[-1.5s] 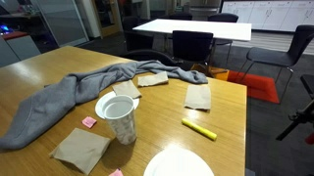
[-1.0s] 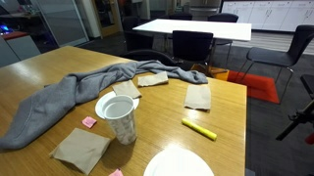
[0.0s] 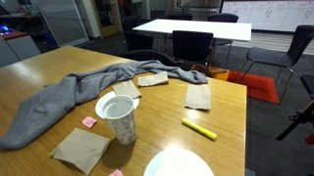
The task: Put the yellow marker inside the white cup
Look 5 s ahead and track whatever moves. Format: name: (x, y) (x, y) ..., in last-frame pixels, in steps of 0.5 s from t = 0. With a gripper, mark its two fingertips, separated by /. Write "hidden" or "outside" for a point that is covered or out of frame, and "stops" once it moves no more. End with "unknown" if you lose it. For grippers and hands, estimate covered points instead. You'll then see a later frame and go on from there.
yellow marker: (199, 129) (199, 129) (199, 129) (199, 129) (199, 129) (199, 129) (199, 129) (199, 129) (199, 129) (198, 131) (194, 116)
gripper: outside outside (255, 44)/(255, 57) (241, 74)/(237, 92) (231, 89)/(225, 109) (222, 100)/(215, 121) (212, 108)/(204, 128) (205, 114)/(195, 133) (202, 119)/(192, 136) (196, 125)/(191, 132) (191, 115)/(188, 119)

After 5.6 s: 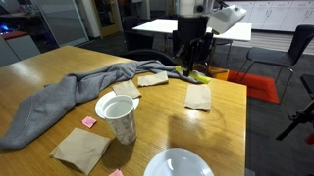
yellow marker: (193, 74) (195, 40) (194, 30) (188, 34) (172, 41) (153, 42) (140, 38) (126, 31) (118, 23) (116, 24) (113, 36)
gripper: (188, 72)/(186, 75) (190, 39)/(187, 41) (188, 30)/(186, 32) (185, 33)/(183, 35) (165, 43)/(164, 44) (147, 42)/(148, 44) (135, 39)/(137, 40) (120, 32)/(123, 33) (108, 18)/(112, 19) (109, 21)/(113, 22) (106, 37)/(110, 39)

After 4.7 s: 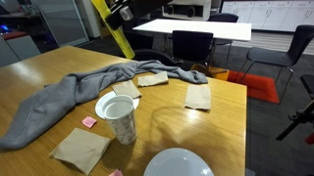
yellow marker: (114, 25) (111, 45) (111, 67) (112, 77) (108, 82) (110, 88) (111, 89) (110, 92) (108, 96) (109, 102) (116, 109)
gripper: (107, 27)/(111, 28) (106, 46)/(111, 49) (107, 68)/(112, 71) (108, 79)/(112, 83) (106, 81)/(108, 86) (108, 87)/(110, 91) (108, 88)/(110, 92) (107, 94)/(108, 99) (106, 95)/(107, 99) (106, 100)/(108, 104) (109, 100)/(112, 110)

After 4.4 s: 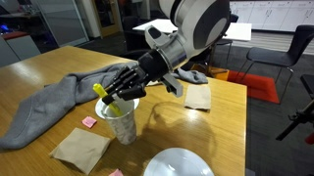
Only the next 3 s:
yellow marker: (108, 100) (114, 108) (121, 115) (127, 122) stops
gripper: (106, 99)/(107, 103) (109, 101)/(111, 109) (110, 89)/(114, 106) (104, 52)/(107, 68) (104, 16)/(107, 29) outside outside

